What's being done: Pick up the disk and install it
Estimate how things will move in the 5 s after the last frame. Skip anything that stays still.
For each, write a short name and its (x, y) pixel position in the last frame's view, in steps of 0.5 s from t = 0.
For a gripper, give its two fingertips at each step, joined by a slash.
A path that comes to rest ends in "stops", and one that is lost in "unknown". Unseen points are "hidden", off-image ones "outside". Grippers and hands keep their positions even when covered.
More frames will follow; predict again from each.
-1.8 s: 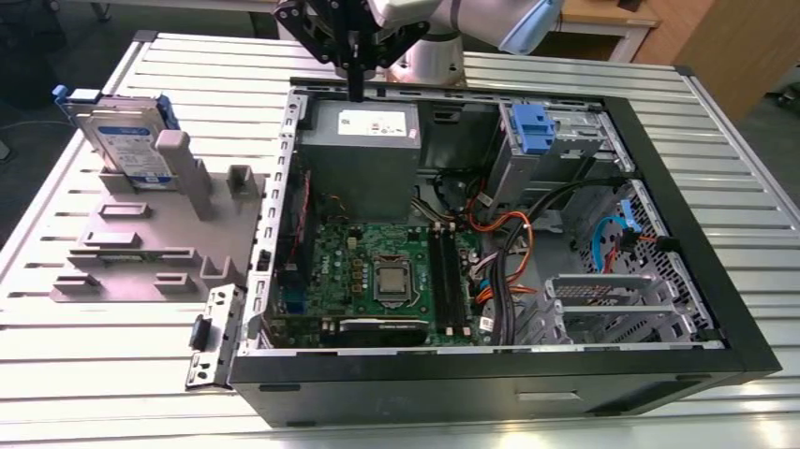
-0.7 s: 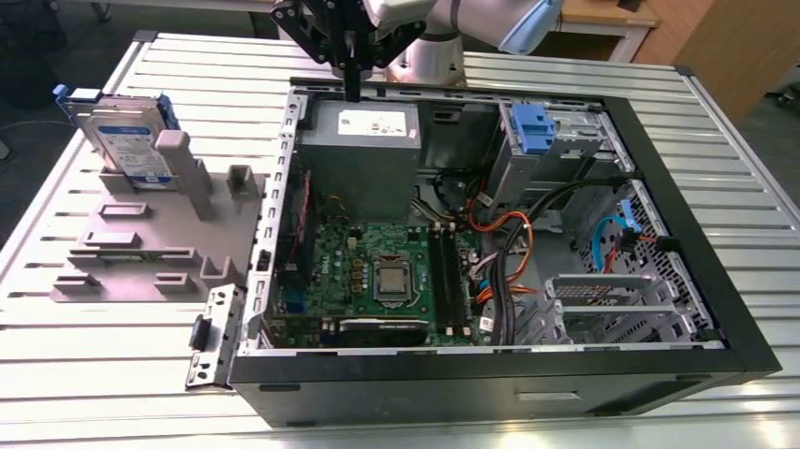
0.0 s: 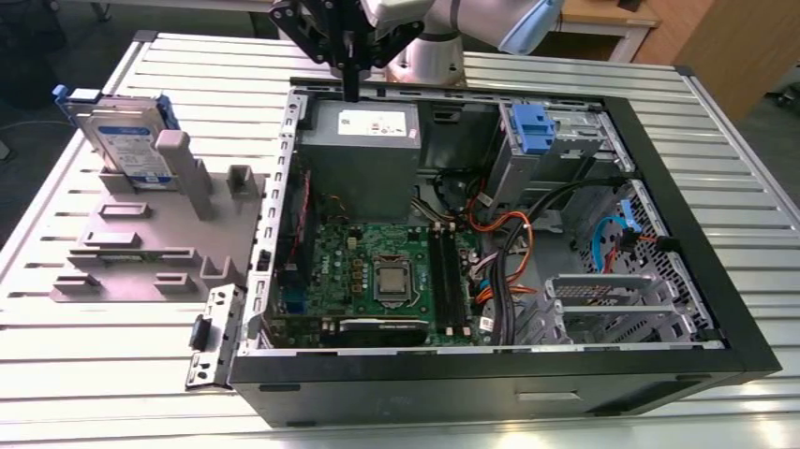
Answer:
gripper: (354, 97)/(353, 97) (352, 97)/(351, 97) (350, 97)/(350, 97) (349, 97)/(349, 97) (348, 97)/(348, 97) (348, 97)/(347, 97) (347, 97)/(346, 97) (346, 97)/(345, 97) (338, 96)/(337, 96) (337, 96)/(336, 96) (319, 96)/(318, 96)

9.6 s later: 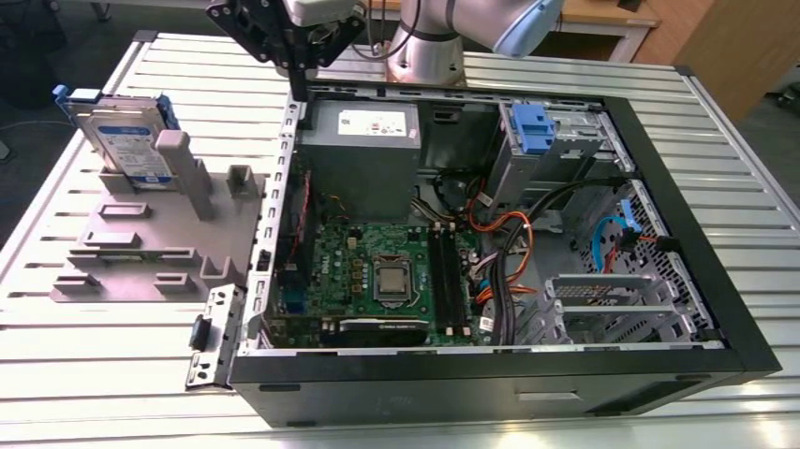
gripper: (305, 96)/(304, 96) (304, 96)/(303, 96) (299, 98)/(299, 98) (298, 98)/(298, 98) (297, 98)/(296, 98) (296, 98)/(295, 98) (294, 98)/(293, 98) stops

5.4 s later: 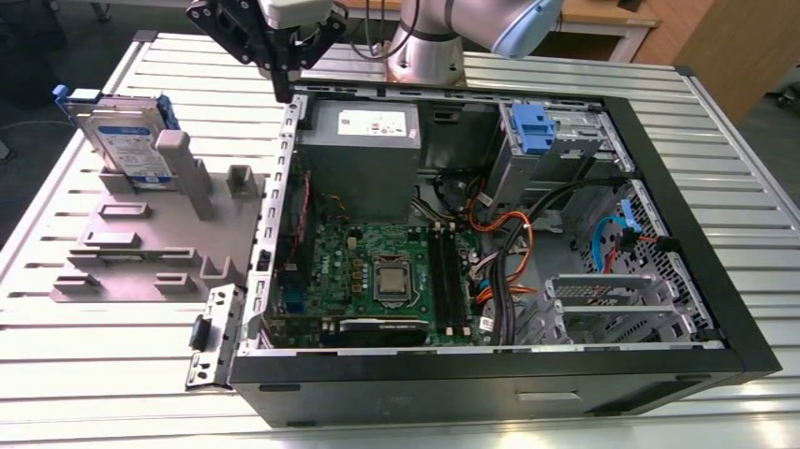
gripper: (288, 97)/(288, 97) (287, 97)/(286, 97) (285, 97)/(284, 97) (283, 97)/(283, 97) (283, 97)/(282, 97) (280, 97)/(279, 97) (276, 97)/(276, 97) (273, 97)/(272, 97) (268, 97)/(268, 97) (265, 96)/(264, 96) (262, 96)/(261, 96)

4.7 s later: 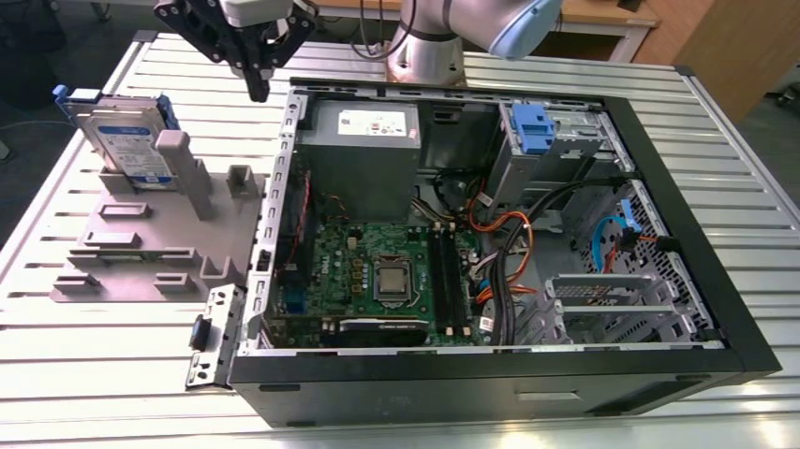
gripper: (263, 96)/(263, 96) (261, 96)/(260, 96) (260, 96)/(259, 96) (259, 96)/(258, 96) (255, 96)/(254, 96) (252, 96)/(251, 96) (249, 96)/(248, 96) (246, 96)/(245, 95) (243, 95)/(243, 95) stops

